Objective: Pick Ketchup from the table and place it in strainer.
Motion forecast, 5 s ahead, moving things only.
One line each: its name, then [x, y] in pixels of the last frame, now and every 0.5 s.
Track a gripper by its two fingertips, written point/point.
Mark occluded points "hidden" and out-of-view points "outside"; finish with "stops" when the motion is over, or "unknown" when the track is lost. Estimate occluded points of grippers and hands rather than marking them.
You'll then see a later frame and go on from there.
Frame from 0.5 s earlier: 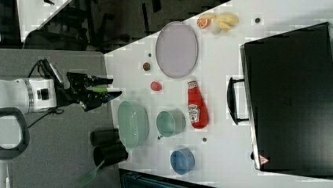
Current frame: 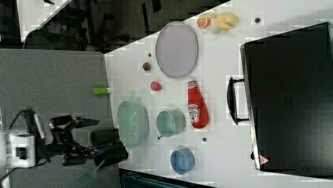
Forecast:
red ketchup bottle: [197, 105] [197, 105] [197, 105] [197, 105] [198, 105] [197, 105] [189, 106] [176, 107] [153, 111] [129, 116] [112, 120]
black two-finger gripper: [99, 122]/[102, 151] [127, 116]/[132, 135] [154, 111]/[161, 118] [174, 108]/[183, 109] [185, 108]/[195, 110] [194, 109]/[206, 110] [186, 110]/[197, 111] [174, 113]/[184, 113] [151, 117]/[161, 118] [127, 122]/[137, 123] [111, 127]/[120, 127]

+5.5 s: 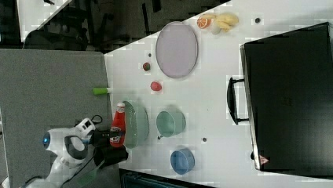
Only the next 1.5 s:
red ketchup bottle: [118, 126] [124, 128] [129, 129] [133, 129]
black two-finger gripper: [117, 133]/[124, 133] [113, 129]/[122, 131] [104, 122]/[115, 126] [98, 117]/[110, 123]

